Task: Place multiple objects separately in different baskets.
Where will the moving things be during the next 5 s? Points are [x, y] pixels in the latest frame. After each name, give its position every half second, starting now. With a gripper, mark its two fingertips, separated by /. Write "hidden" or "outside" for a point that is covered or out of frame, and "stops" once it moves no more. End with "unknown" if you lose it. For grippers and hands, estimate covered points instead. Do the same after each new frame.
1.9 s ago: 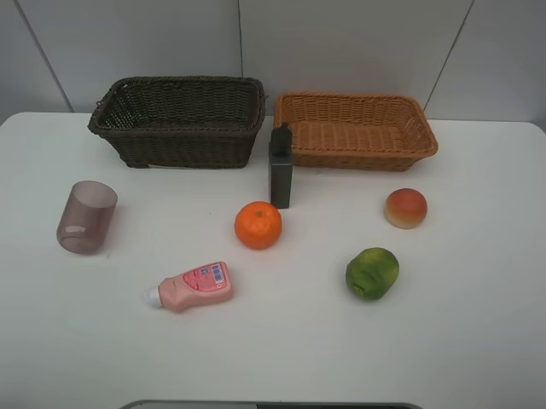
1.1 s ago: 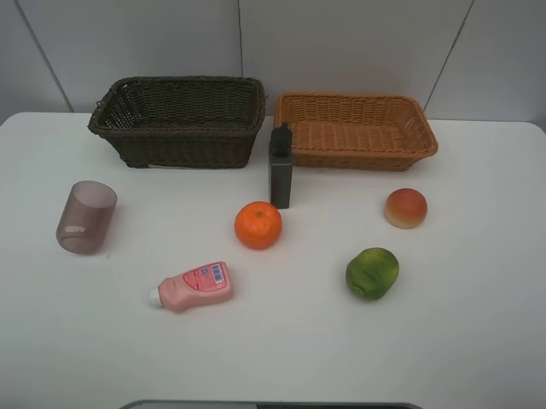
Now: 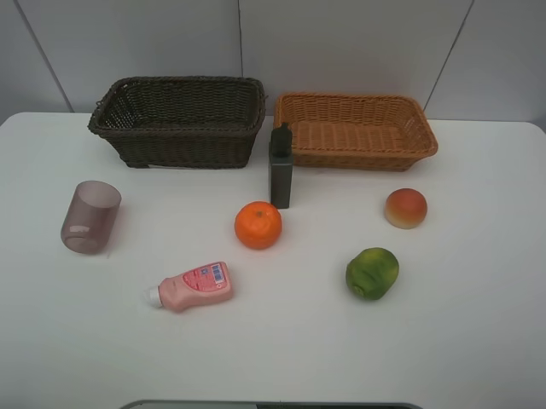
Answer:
left gripper: outside outside outside outside [0, 213]/[49, 203] [12, 214]/[77, 204] [33, 209]/[94, 201] [44, 210]/[103, 202] [53, 214]/[111, 206] [57, 214]/[114, 205] [61, 220]/[116, 212]

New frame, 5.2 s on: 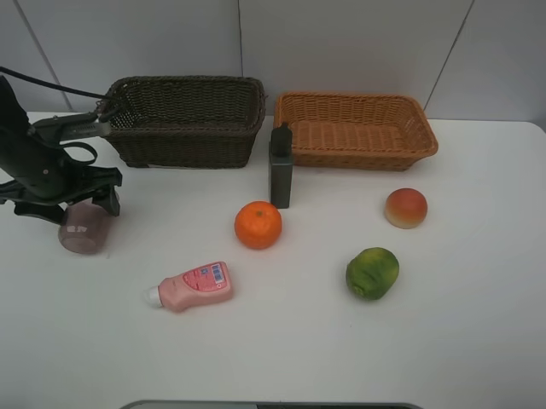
translucent mauve cup: [89, 217] [87, 218] [85, 219] [85, 219] [80, 205] [58, 145] [65, 43] [90, 65] [116, 87] [138, 106] [146, 109]
left gripper: [62, 223]/[117, 216] [66, 228]/[119, 223] [71, 227]/[115, 224] [71, 227]/[115, 224] [66, 212]/[111, 208] [44, 149]/[95, 143] [51, 44]/[105, 42] [76, 66]/[123, 62] [100, 87]/[141, 83] [119, 103]/[158, 98] [121, 99]/[168, 96]

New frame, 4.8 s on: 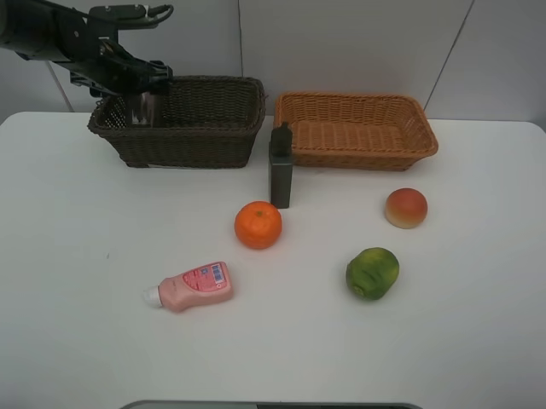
translucent mauve cup: [143, 108] [150, 109] [177, 110] [194, 117] [181, 116] [174, 115] stops
left gripper: [119, 99]/[164, 95] [124, 98]/[174, 97] [147, 96]/[198, 94] [171, 184]/[193, 195] [178, 240]/[199, 251] [182, 274]/[203, 289] [182, 281]/[203, 301] [182, 287]/[202, 314] [181, 287]/[199, 315] [185, 277]/[187, 317] [191, 277]/[181, 316]

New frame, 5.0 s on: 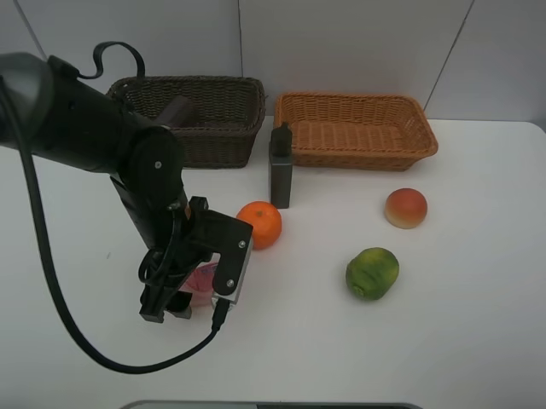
pink bottle with white cap: [194, 286] [194, 284] [195, 279] [196, 277] [196, 276] [197, 275] [198, 271] [199, 270] [199, 267] [200, 217] [206, 138]
left gripper: [191, 277]/[181, 316] [196, 262]/[190, 300] [199, 262]/[195, 301] [201, 262]/[198, 301] [201, 262]/[198, 301] [201, 261]/[199, 300] [202, 261]/[201, 293] [202, 261]/[202, 291] [203, 258]/[203, 289] [202, 210]/[206, 242] [203, 134]/[210, 162]

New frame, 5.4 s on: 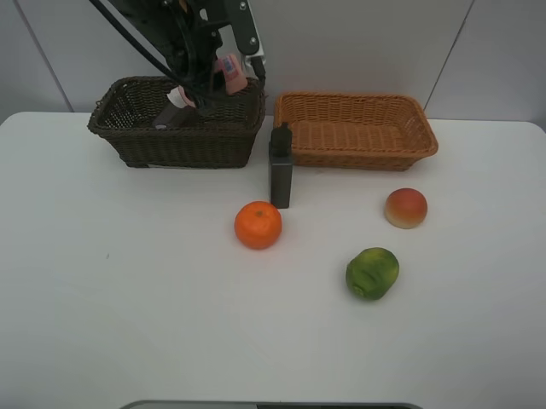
pink bottle with white cap: [210, 82] [204, 82] [203, 91] [207, 113] [211, 127] stops
left gripper: [203, 78]/[213, 104] [200, 80]/[210, 106] [201, 88]/[211, 114] [198, 92]/[213, 118] [199, 85]/[221, 104] [190, 83]/[231, 96] [157, 97]/[215, 106] [6, 106]/[77, 114] outside outside outside

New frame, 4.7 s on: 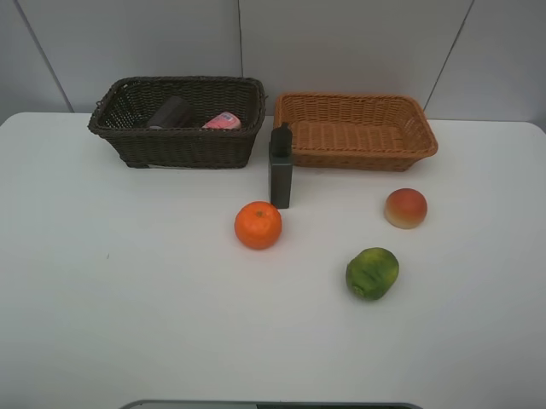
right gripper: outside outside outside outside outside outside outside outside outside [421, 183]/[485, 188] [398, 190]/[459, 194]

